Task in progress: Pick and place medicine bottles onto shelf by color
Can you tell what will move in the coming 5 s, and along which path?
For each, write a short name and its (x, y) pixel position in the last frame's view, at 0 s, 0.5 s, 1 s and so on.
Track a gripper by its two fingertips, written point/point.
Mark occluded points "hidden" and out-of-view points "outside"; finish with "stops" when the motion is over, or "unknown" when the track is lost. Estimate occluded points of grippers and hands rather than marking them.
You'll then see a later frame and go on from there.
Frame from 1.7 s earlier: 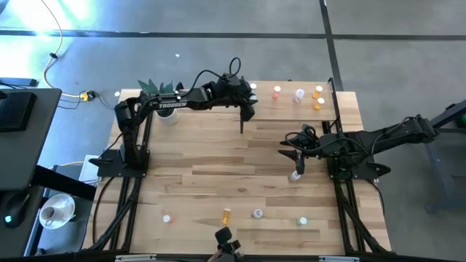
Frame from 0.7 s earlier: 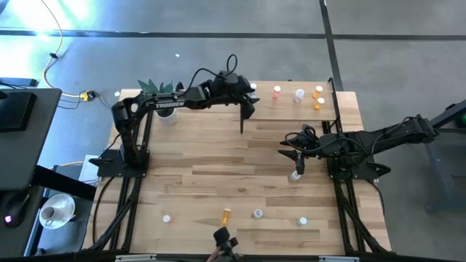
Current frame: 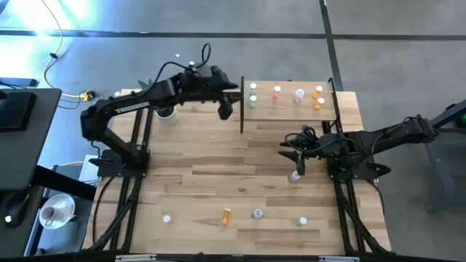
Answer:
white medicine bottle: (258, 214) (258, 214) (258, 214) (258, 214) (258, 214) (258, 214) (258, 214) (258, 214) (259, 206) (263, 184) (271, 158)
robot's left gripper: (239, 88)/(242, 98) (235, 121)/(237, 131) (238, 143)/(238, 154) (238, 147)/(238, 158) stops
robot's right gripper: (278, 152)/(280, 145) (278, 159)/(278, 152) (270, 174)/(269, 166) (258, 184)/(256, 176) (259, 210)/(255, 200) (259, 217)/(254, 208) (260, 219)/(255, 210) (258, 219)/(253, 210) (259, 219)/(255, 213) (257, 208)/(254, 201) (271, 164)/(272, 156)

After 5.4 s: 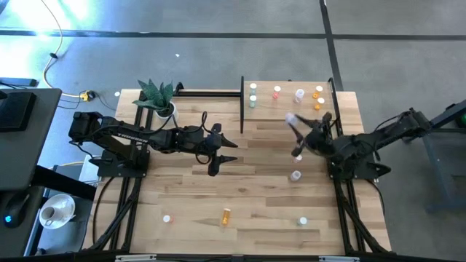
white medicine bottle: (291, 119) (301, 108) stops
robot's left gripper: (238, 147)/(237, 158) (237, 148)/(237, 158) (237, 148)/(237, 158) (237, 148)/(237, 158) (237, 148)/(237, 159) (237, 148)/(237, 159) (237, 148)/(237, 159) (236, 149)/(236, 159) (234, 160)/(233, 170) (208, 173)/(210, 183) (185, 188)/(189, 197)
robot's right gripper: (289, 123)/(293, 117) (297, 107)/(303, 104) (299, 106)/(305, 103) (299, 105)/(305, 103) (298, 105)/(304, 103) (297, 105)/(306, 101) (299, 102)/(307, 98) (286, 133)/(289, 126) (279, 149)/(283, 141) (277, 154)/(280, 145) (277, 154)/(280, 146)

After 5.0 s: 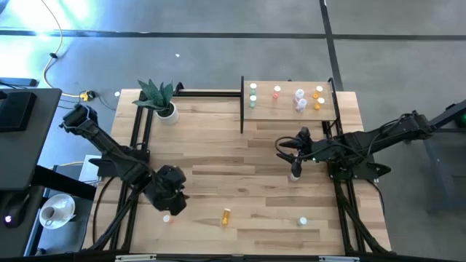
pink bottle with white cap: (168, 219) (168, 219) hidden hidden hidden hidden hidden hidden hidden hidden (224, 105)
robot's left gripper: (185, 188)/(189, 197) (174, 194)/(179, 202) (166, 203)/(172, 211) (167, 208)/(173, 216) (166, 212)/(171, 220) (166, 215)/(172, 223) (166, 216)/(170, 223) (171, 218)/(173, 223) (187, 202)/(189, 207) (221, 150)/(222, 155) (225, 98)/(228, 103)

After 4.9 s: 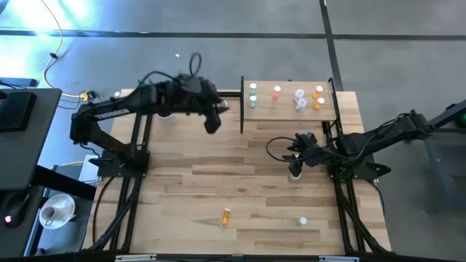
pink bottle with white cap: (224, 105) hidden hidden hidden hidden hidden hidden (234, 178) stops
robot's left gripper: (226, 103)/(229, 109) (226, 121)/(228, 126) (237, 156)/(236, 162) (236, 170)/(235, 176) (236, 175)/(235, 180) (235, 177)/(234, 182) (236, 176)/(235, 184) (234, 173)/(232, 182) (222, 158)/(221, 167) (208, 157)/(208, 166) (214, 157)/(215, 165)
robot's right gripper: (283, 156)/(287, 149) (278, 157)/(281, 149) (273, 157)/(276, 148) (273, 158)/(276, 149) (274, 158)/(276, 149) (274, 158)/(276, 149) (274, 158)/(276, 149) (274, 158)/(276, 149) (264, 162)/(266, 152) (255, 172)/(255, 162) (241, 173)/(242, 163)

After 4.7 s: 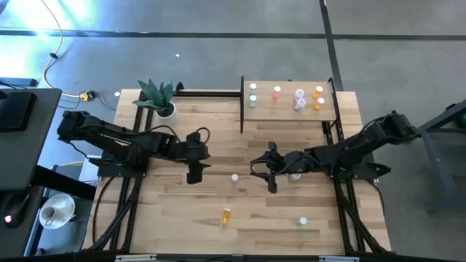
pink bottle with white cap: (234, 178) (234, 178) (234, 178) (234, 178) (236, 175) (238, 165) (241, 156) (264, 119) (277, 99) (277, 102) hidden
robot's left gripper: (210, 157)/(210, 165) (216, 155)/(217, 163) stops
robot's right gripper: (250, 173)/(250, 163) (236, 177)/(236, 167) (233, 182)/(232, 173) (232, 182)/(231, 173) (232, 181)/(232, 172) (233, 180)/(232, 175) (239, 161)/(238, 156) (261, 120)/(264, 115) (275, 96)/(279, 93) (272, 100)/(276, 97) (274, 101)/(278, 98)

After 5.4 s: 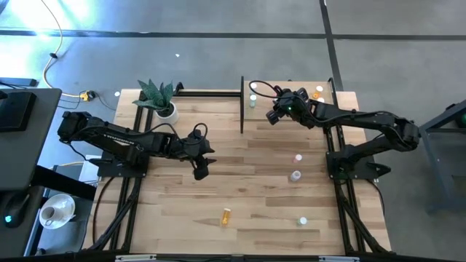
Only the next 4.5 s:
robot's right gripper: (273, 102)/(279, 98) (274, 100)/(279, 96) (275, 104)/(280, 99) (282, 140)/(284, 134) (289, 164)/(291, 158) (295, 173)/(298, 167) (298, 175)/(302, 170) (301, 175)/(306, 170) (297, 179)/(304, 171) (294, 178)/(301, 171)

